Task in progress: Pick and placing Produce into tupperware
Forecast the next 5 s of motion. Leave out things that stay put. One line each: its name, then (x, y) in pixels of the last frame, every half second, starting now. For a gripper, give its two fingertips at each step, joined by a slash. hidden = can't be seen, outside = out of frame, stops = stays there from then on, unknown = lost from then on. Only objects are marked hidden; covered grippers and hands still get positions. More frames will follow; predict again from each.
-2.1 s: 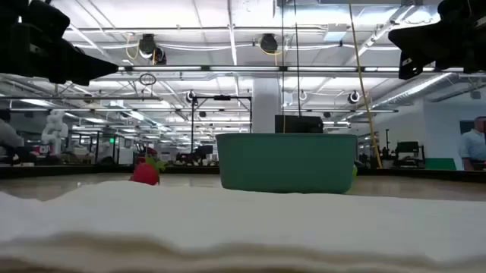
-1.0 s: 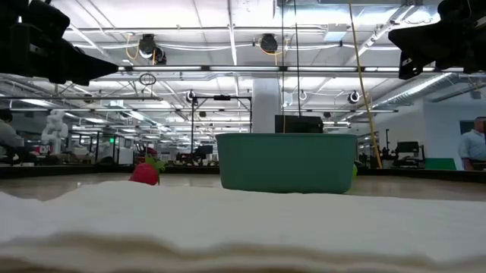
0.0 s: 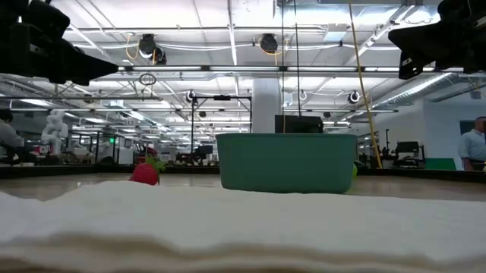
robot's left gripper: (117, 68)/(116, 68) (117, 69)/(116, 68) (117, 69)/(116, 68) (117, 69)/(116, 68) (117, 64)/(116, 64) (118, 50)/(117, 49) (114, 59)/(113, 58) (119, 62)/(119, 61) (120, 46)/(120, 45) (138, 18)/(138, 17) (153, 6)/(152, 4)
robot's right gripper: (389, 47)/(389, 47) (389, 47)/(389, 47) (390, 46)/(390, 46) (390, 46)/(390, 46) (390, 39)/(390, 39) (386, 35)/(386, 35) (375, 54)/(375, 54) (373, 59)/(373, 59) stops

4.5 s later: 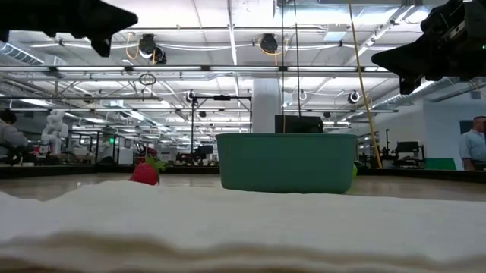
robot's left gripper: (138, 18)/(138, 17) (153, 6)/(152, 4) outside outside outside outside (199, 23)/(199, 21) (182, 60)/(182, 59) (168, 79)/(168, 78) (164, 87)/(164, 86) (163, 88)/(164, 87)

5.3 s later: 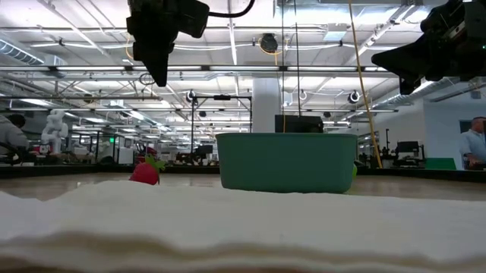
robot's left gripper: (164, 87)/(164, 86) (162, 86)/(162, 84) (157, 88)/(155, 74) (158, 90)/(155, 74) (147, 135)/(148, 125) (142, 155)/(152, 145) (148, 155)/(159, 146) (143, 163)/(154, 156) (144, 186)/(152, 185) (146, 189)/(153, 191) (147, 189)/(152, 192)

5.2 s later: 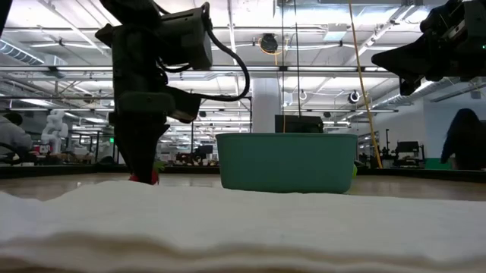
red strawberry: (146, 173) (159, 159) (177, 119) (183, 100) (182, 87) (180, 73) (202, 62) (222, 76) (247, 57) (270, 74) (273, 83)
robot's left gripper: (145, 190)/(150, 192) (163, 169)/(165, 169) (180, 127)/(180, 124) (184, 112)/(182, 108) (184, 80)/(184, 73) (179, 82)/(180, 75) (204, 74)/(207, 67) (223, 87)/(226, 79) (248, 67)/(251, 57) (274, 87)/(278, 79) (272, 93)/(273, 84)

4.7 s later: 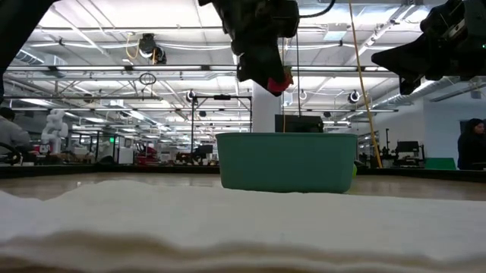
red strawberry: (279, 80) (269, 85) (268, 94) (264, 114) (263, 130) hidden hidden hidden hidden hidden hidden
robot's left gripper: (278, 93)/(281, 84) (268, 99)/(268, 91) (262, 113)/(262, 107) (264, 125)/(264, 120) (263, 146)/(263, 143) (262, 161)/(262, 159) (260, 163)/(258, 162) (262, 162)/(257, 163) (263, 162)/(256, 163) (260, 162)/(253, 159) (259, 162)/(254, 159)

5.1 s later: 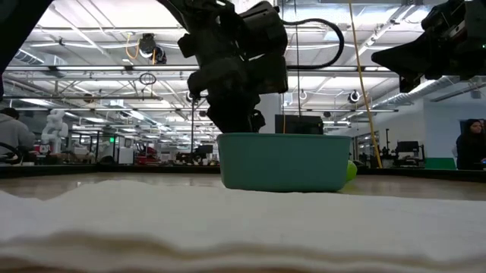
teal tupperware container: (284, 162) (279, 162) (273, 162) (267, 162) (266, 162) stops
robot's left gripper: (259, 166)/(254, 163) (256, 170)/(252, 168) (251, 159)/(248, 155) (247, 152)/(245, 149) (238, 181)/(235, 180) (241, 181)/(237, 181) (243, 181)/(235, 182) (255, 154)/(249, 154) (251, 151)/(246, 151) (245, 152)/(245, 152) (249, 113)/(249, 113)

